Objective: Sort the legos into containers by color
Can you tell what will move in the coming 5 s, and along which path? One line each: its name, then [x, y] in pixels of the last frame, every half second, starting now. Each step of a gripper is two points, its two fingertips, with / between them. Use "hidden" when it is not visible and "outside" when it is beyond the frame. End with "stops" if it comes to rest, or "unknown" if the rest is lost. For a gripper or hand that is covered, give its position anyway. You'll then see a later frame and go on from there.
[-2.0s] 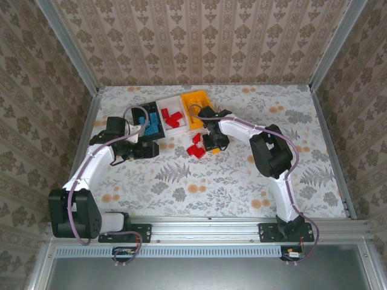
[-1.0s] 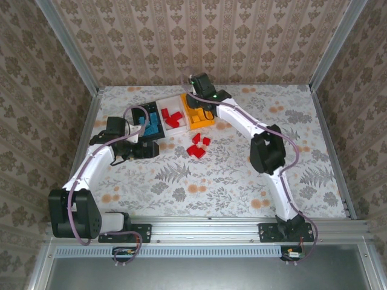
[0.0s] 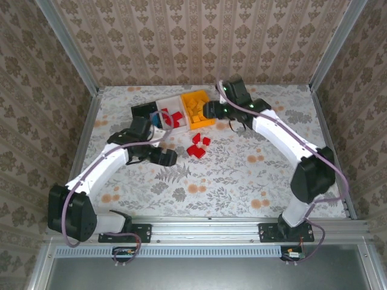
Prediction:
red sloped lego brick: [197, 138] hidden hidden [196, 138] [195, 138] hidden [169, 104] [173, 111] [177, 118] [180, 123] [180, 123]
robot's left gripper: [156, 155]/[174, 160] [181, 142]/[194, 148] [188, 136]/[198, 141] [193, 137]/[199, 140] [193, 139]/[197, 140] [165, 107]/[169, 106] [169, 102]/[172, 102] [168, 107]/[177, 106] [164, 100]/[176, 99] [153, 127]/[168, 126] [151, 157]/[165, 155]
robot's right gripper: [206, 110]/[218, 110] [230, 156]/[242, 157] [234, 156]/[246, 157] [235, 155]/[247, 156] [235, 155]/[247, 156] [234, 156]/[245, 157] [234, 158]/[245, 160] [234, 158]/[245, 160] [234, 158]/[246, 160] [232, 149]/[245, 151] [216, 143]/[231, 144]

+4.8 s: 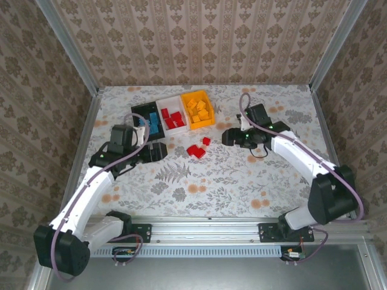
robot's left gripper: [151, 152]/[166, 150] [151, 157]/[165, 154] [148, 159]/[163, 156] [148, 160]/[162, 157] [147, 160]/[162, 157] [147, 161]/[162, 158] [149, 160]/[163, 157] [149, 160]/[163, 156] [146, 161]/[160, 157] stops
robot's right gripper: [224, 141]/[237, 142] [204, 144]/[220, 144] [200, 142]/[216, 140] [200, 141]/[213, 139] [204, 141]/[213, 140] [218, 144]/[225, 144] [228, 139]/[235, 140] [213, 101]/[220, 102] [179, 87]/[186, 87] [169, 98]/[176, 98] [165, 99]/[171, 98]

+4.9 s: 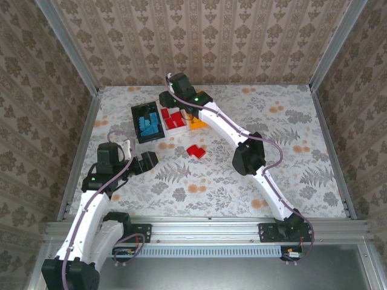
robot's left gripper: [144, 162]/[157, 157] [143, 163]/[156, 157] [143, 163]/[156, 157] [149, 166]/[163, 161] [154, 165]/[170, 163] [152, 163]/[169, 162] [149, 164]/[166, 162] stops
robot's right gripper: [163, 97]/[170, 96] [167, 105]/[174, 104] [166, 104]/[176, 102] [169, 88]/[180, 87] [197, 113]/[211, 111] [196, 148]/[210, 141] [196, 154]/[209, 146] [196, 156]/[208, 148] [195, 155]/[206, 148] stops

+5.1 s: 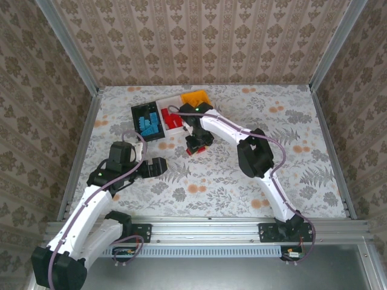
red lego brick: [200, 149] hidden hidden hidden hidden [171, 111] stops
robot's left gripper: [149, 167]/[165, 164] [148, 167]/[165, 165] [148, 168]/[165, 165] [148, 168]/[165, 165] [149, 169]/[166, 166] [149, 169]/[166, 166] [149, 169]/[166, 166] [150, 165]/[167, 162] [155, 159]/[174, 157] [163, 156]/[182, 157] [183, 150]/[201, 156]
robot's right gripper: [195, 152]/[203, 148] [185, 124]/[194, 120] [175, 97]/[184, 93] [160, 86]/[169, 84] [167, 103]/[175, 104] [165, 103]/[175, 104] [165, 103]/[175, 104] [168, 96]/[179, 96] [187, 99]/[199, 100] [211, 124]/[223, 124] [228, 153]/[241, 154]

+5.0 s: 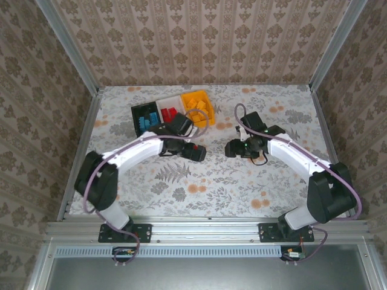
red lego brick: [192, 149] [192, 149] hidden [190, 150] hidden [177, 112] stops
robot's left gripper: [183, 150]/[201, 156] [187, 145]/[202, 154] [187, 147]/[195, 153] [187, 147]/[192, 150] [168, 109]/[174, 109] [165, 106]/[176, 107] [137, 110]/[156, 106] [110, 144]/[131, 140] [115, 140]/[135, 139] [116, 141]/[137, 140] [113, 139]/[134, 137]
robot's right gripper: [228, 153]/[241, 154] [228, 153]/[240, 154] [227, 153]/[239, 155] [227, 153]/[239, 155] [227, 150]/[240, 152] [258, 129]/[279, 132] [266, 130]/[286, 132] [260, 130]/[279, 131] [259, 131]/[278, 131] [259, 130]/[278, 130] [257, 138]/[276, 137]

